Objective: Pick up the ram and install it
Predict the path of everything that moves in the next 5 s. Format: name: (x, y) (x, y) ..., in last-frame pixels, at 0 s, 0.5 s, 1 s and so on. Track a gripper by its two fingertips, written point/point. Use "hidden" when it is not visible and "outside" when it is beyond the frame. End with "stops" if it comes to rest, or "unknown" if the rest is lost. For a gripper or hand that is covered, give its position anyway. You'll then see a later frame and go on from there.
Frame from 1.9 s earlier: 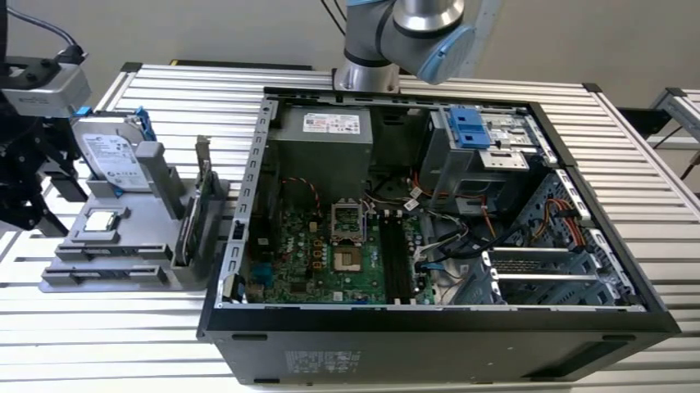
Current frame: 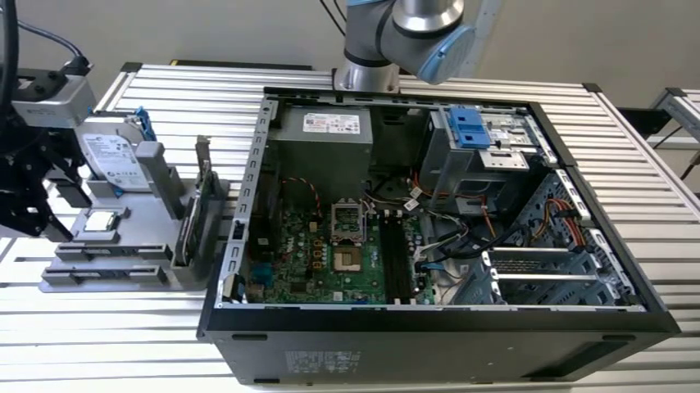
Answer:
gripper: (43, 251)/(79, 189) (45, 254)/(81, 191) (47, 256)/(82, 194) (46, 260)/(82, 197) (46, 264)/(81, 201) (48, 266)/(83, 203) (49, 268)/(84, 204) (51, 269)/(85, 206) (53, 271)/(87, 208) stops

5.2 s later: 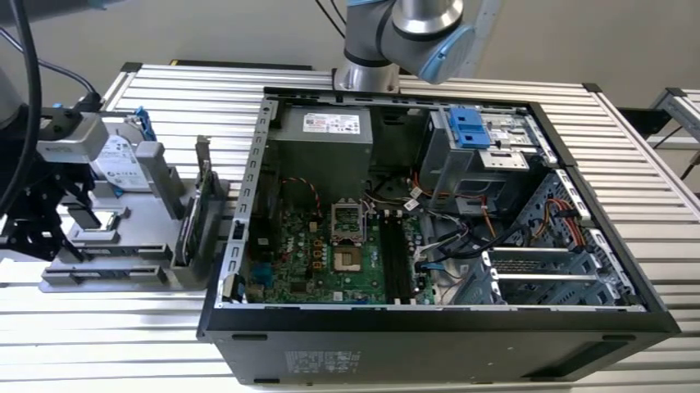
gripper: (56, 274)/(89, 211) (57, 275)/(90, 212) (57, 275)/(90, 212) (58, 277)/(91, 214) (61, 279)/(93, 217) (61, 279)/(93, 217) (62, 280)/(94, 218) (64, 282)/(95, 220) stops

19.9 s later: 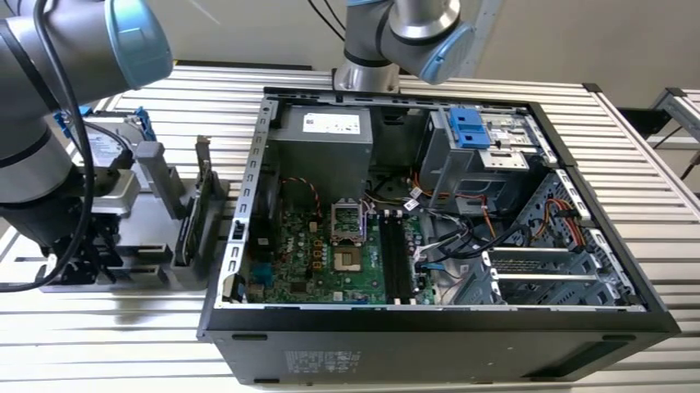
gripper: (89, 302)/(115, 244) (107, 276)/(107, 276) stops

